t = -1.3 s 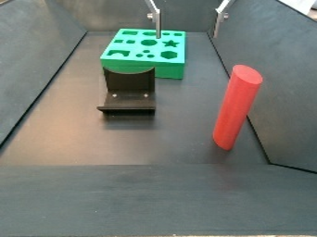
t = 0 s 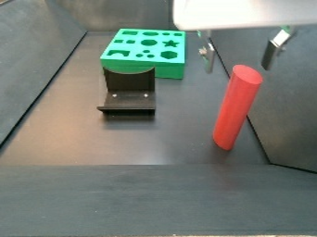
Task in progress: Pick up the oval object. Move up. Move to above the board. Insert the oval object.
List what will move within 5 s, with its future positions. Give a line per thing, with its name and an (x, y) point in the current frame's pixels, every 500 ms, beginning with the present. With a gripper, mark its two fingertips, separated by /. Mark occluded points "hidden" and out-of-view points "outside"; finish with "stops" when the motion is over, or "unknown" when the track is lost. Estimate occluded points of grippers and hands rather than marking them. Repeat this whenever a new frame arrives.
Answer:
red oval peg: (237, 107) (237, 107) (237, 107) (237, 107) (244, 107) (250, 104) (255, 92) (263, 78) (281, 52) (286, 25) (244, 11)
gripper: (211, 71)/(261, 68) (226, 86)/(275, 82) (220, 95)/(266, 91) (219, 97)/(266, 93) (235, 97)/(256, 95) (240, 97)/(261, 95) (239, 94)/(260, 91) (250, 70)/(273, 68) (279, 30)/(302, 27) outside outside

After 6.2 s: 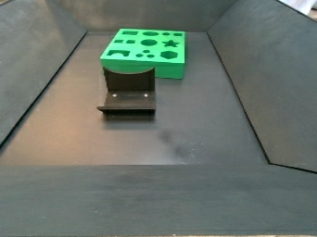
red oval peg: hidden hidden hidden hidden (172, 3) (170, 5) (168, 8) (169, 11) (167, 11) (165, 9) (162, 8)

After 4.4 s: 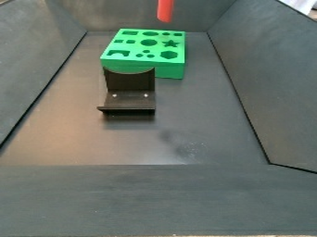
red oval peg: (165, 9) (162, 8) (159, 6) (156, 4) (154, 2) (152, 0) hidden hidden (148, 4) (147, 8) (151, 12)

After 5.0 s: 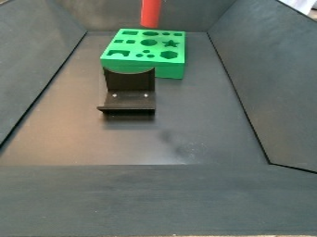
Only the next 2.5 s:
red oval peg: (151, 12) (151, 14) (152, 15) (153, 16) (155, 18) (155, 19)
green board with shaped holes: (145, 52) (145, 52) (145, 52) (146, 52) (149, 54) (152, 54)
gripper: outside outside outside outside/(154, 1) (156, 3)/(156, 7) (154, 6)/(154, 9)

